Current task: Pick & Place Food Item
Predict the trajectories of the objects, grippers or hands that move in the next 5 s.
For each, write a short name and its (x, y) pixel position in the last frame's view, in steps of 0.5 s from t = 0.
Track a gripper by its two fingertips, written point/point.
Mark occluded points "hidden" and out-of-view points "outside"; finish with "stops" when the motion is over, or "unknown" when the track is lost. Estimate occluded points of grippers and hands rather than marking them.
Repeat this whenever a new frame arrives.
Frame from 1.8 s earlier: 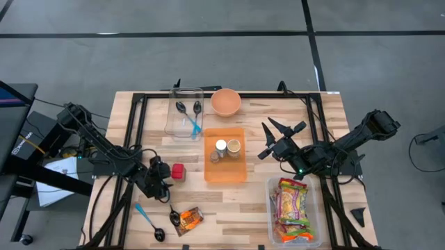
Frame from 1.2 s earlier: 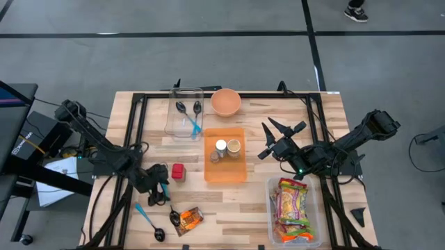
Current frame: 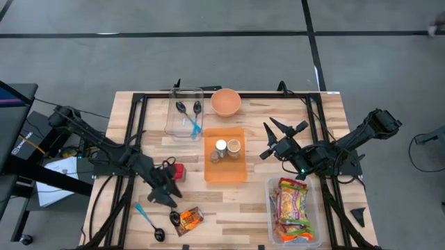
red-lidded spice jar: (179, 173) (179, 173) (179, 173) (179, 173) (179, 173) (178, 173) (179, 169) (205, 160) (223, 158) (230, 163) (231, 161)
robot's left gripper: (182, 197)/(177, 207) (196, 155)/(192, 175) (175, 151)/(185, 166) (173, 158)/(188, 168) (173, 166)/(188, 175) (173, 168)/(181, 173) (180, 165)/(183, 174) (207, 157)/(207, 166) (229, 152)/(228, 162) (231, 158)/(229, 167) (232, 155)/(231, 165)

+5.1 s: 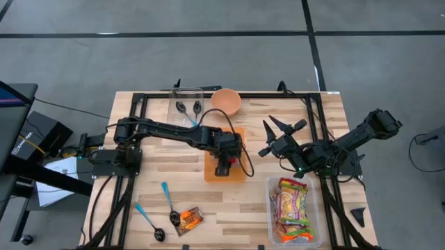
red-lidded spice jar: (232, 160) (229, 162) (224, 162) (221, 162) stops
robot's left gripper: (232, 155)/(231, 164) (228, 157)/(228, 166) (223, 158)/(222, 167) (220, 157)/(219, 166) (220, 154)/(219, 166) (219, 146)/(218, 159) (211, 155)/(207, 169) (214, 181)/(209, 194) (204, 206)/(198, 218) (203, 212)/(197, 221) (201, 211)/(195, 220)

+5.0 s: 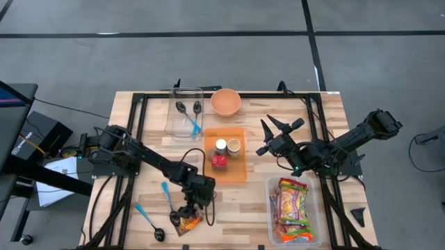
small orange food packet: (188, 221) (188, 224) (194, 217) (205, 201) (215, 183) (224, 155) (232, 127) (231, 128) (231, 129) (230, 130) (231, 136)
robot's left gripper: (201, 211)/(195, 220) (198, 214)/(197, 216) (200, 210)/(200, 210) (210, 193)/(210, 193) (221, 178)/(221, 178) (231, 147)/(231, 147) (219, 128)/(219, 128) (216, 134)/(216, 134) (219, 131)/(219, 131) (218, 131)/(218, 131) (217, 138)/(217, 138)
robot's right gripper: (261, 120)/(266, 116) (261, 120)/(266, 116) (261, 120)/(266, 116) (261, 120)/(266, 116) (261, 120)/(266, 116) (259, 124)/(263, 120) (256, 135)/(261, 129) (249, 145)/(252, 139) (246, 143)/(249, 137) (251, 146)/(254, 140) (246, 144)/(249, 137)

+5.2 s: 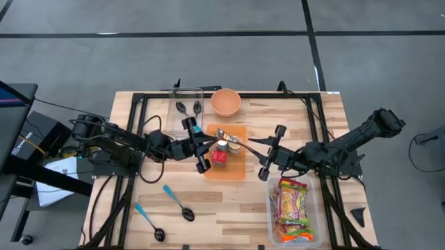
small orange food packet: (231, 138) (236, 136) (237, 137) (236, 147) (234, 160) (238, 161) hidden hidden hidden hidden hidden
robot's left gripper: (219, 139)/(219, 139) (224, 138)/(224, 138) (222, 120)/(225, 125) (203, 112)/(212, 121) (182, 127)/(192, 138) (175, 124)/(185, 136) stops
robot's right gripper: (246, 146)/(248, 139) (247, 142)/(247, 142) (250, 138)/(250, 138) (248, 149)/(248, 149) (241, 156)/(241, 156) (242, 158)/(242, 158) (232, 164)/(232, 164) (231, 162)/(231, 162) (237, 161)/(237, 161) (235, 154)/(235, 154) (240, 153)/(240, 153)

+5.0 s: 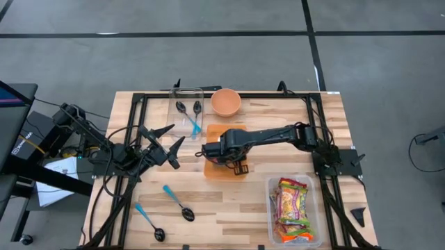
spoon with blue handle: (179, 204) (179, 204) (179, 204) (179, 204) (179, 204) (180, 203) (183, 200) (186, 196) (190, 187) (192, 162) (181, 115)
robot's left gripper: (175, 125)/(185, 136) (175, 125)/(185, 136) (177, 126)/(186, 137) (181, 131)/(189, 142) (188, 141)/(194, 154) (187, 183)/(185, 194) (181, 199)/(178, 207) (185, 198)/(184, 201) (189, 197)/(189, 197) (197, 160)/(197, 160) (179, 112)/(179, 112)
robot's right gripper: (240, 153)/(240, 153) (236, 151)/(236, 148) (233, 153)/(232, 147) (243, 148)/(244, 139) (256, 148)/(259, 140) (261, 154)/(264, 145) (260, 155)/(263, 146) (260, 155)/(263, 146) (260, 156)/(262, 148) stops

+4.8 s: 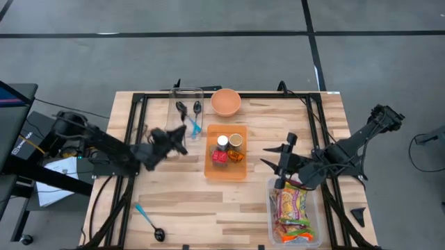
spoon with blue handle: (183, 126) (177, 99) (177, 99) (175, 103) (179, 107) (193, 118) stops
robot's left gripper: (186, 127)/(186, 127) (180, 99)/(180, 99) (179, 99)/(179, 99) (175, 103)/(176, 103) (174, 104)/(176, 103) (174, 101)/(177, 101) (197, 120)/(197, 124) (188, 159)/(184, 163) (188, 159)/(185, 163) (189, 175)/(185, 180) (199, 172)/(197, 178)

